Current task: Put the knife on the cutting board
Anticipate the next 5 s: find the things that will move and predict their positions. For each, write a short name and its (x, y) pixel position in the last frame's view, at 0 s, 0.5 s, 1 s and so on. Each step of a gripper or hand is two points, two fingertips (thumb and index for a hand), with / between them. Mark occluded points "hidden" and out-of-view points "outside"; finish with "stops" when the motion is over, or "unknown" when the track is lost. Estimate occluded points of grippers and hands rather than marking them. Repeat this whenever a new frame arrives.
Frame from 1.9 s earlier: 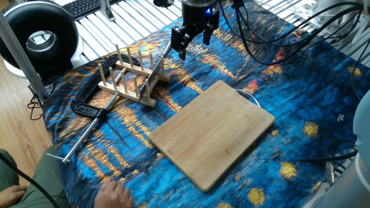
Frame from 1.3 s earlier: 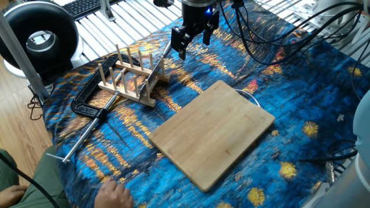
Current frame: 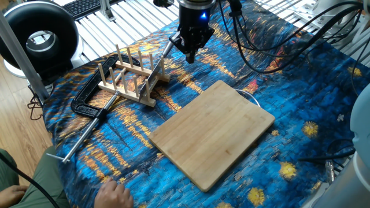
gripper: (189, 62)/(190, 62) (189, 62)/(189, 62) (188, 61)/(190, 60) (185, 62)/(201, 54) (188, 64)/(207, 53) (194, 65)/(201, 61) (190, 66)/(209, 55) (203, 66)/(204, 65) (195, 65)/(200, 62) (184, 60)/(200, 53) (173, 59)/(189, 52)

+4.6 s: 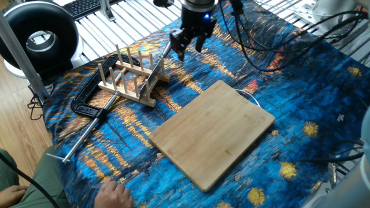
gripper: (181, 59)/(197, 52) (172, 59)/(187, 52) (169, 59)/(184, 52) (167, 60)/(182, 53) (165, 58)/(182, 51) (166, 57)/(185, 50) (159, 59)/(179, 53) (154, 62)/(172, 57) (156, 63)/(175, 57) (155, 64)/(173, 59) (150, 65)/(168, 59)

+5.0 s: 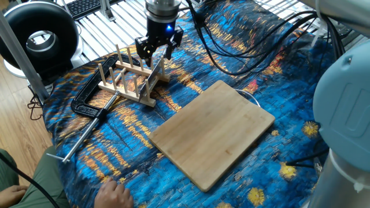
gripper: (148, 65)/(166, 59) (139, 64)/(158, 57) (134, 63)/(152, 57) (141, 64)/(158, 58) (144, 66)/(161, 60) (144, 68)/(162, 62) (144, 68)/(161, 63) (145, 67)/(158, 63) (147, 61)/(156, 59) (148, 56)/(157, 55) (147, 56)/(154, 55)

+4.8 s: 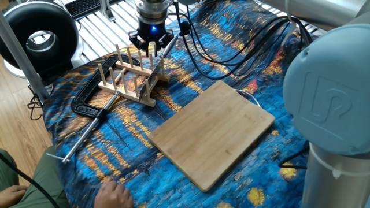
black C-clamp: (94, 102) (94, 102) (94, 102) (94, 102) (94, 102) (94, 102) (94, 102) (94, 103) (96, 107) (102, 114) (101, 117)
hand on the right: (98, 192)/(110, 179) (98, 192)/(110, 179) (98, 192)/(110, 179) (98, 192)/(110, 179) (98, 192)/(110, 179) (98, 192)/(110, 179) (98, 192)/(110, 179) (98, 192)/(110, 179) (98, 192)/(109, 179) (97, 190)/(106, 177) (93, 189)/(102, 176)
gripper: (147, 55)/(156, 55) (150, 57)/(154, 57) (150, 61)/(154, 61) (150, 62)/(160, 62) (149, 62)/(164, 61) (150, 63)/(166, 62) (151, 63)/(163, 62) (152, 65)/(163, 64) (156, 66)/(164, 65) (156, 63)/(163, 63) (154, 63)/(159, 63)

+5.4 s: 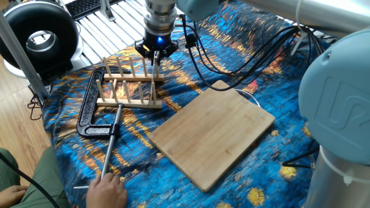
steel cleaver knife: (154, 69) (155, 69) (155, 69) (155, 69) (153, 69) (152, 69) (148, 68) (146, 64) (143, 55) (145, 54) (146, 53)
gripper: (152, 64)/(158, 64) (152, 65)/(162, 65) (149, 66)/(163, 65) (146, 68)/(159, 68) (148, 71)/(153, 71) (150, 71)/(150, 71) (147, 67)/(147, 67) (144, 62)/(144, 62) (143, 56)/(143, 56) (141, 50)/(142, 50) (145, 47)/(145, 47)

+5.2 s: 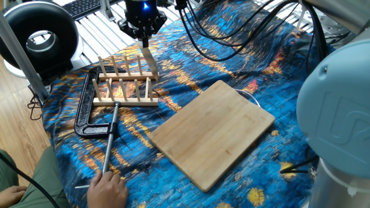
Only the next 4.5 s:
steel cleaver knife: (146, 52) (145, 52) (145, 54) (158, 57) (161, 57) (161, 57) (170, 58) (187, 62) (194, 65) (196, 68)
gripper: (145, 46)/(145, 46) (142, 46)/(142, 46) (142, 48)/(142, 48) (159, 52)/(160, 51) (165, 52)/(166, 52) (159, 51)/(159, 51) (169, 51)/(169, 50) (188, 54)/(189, 54) (196, 59)/(196, 59) (197, 61)/(197, 61)

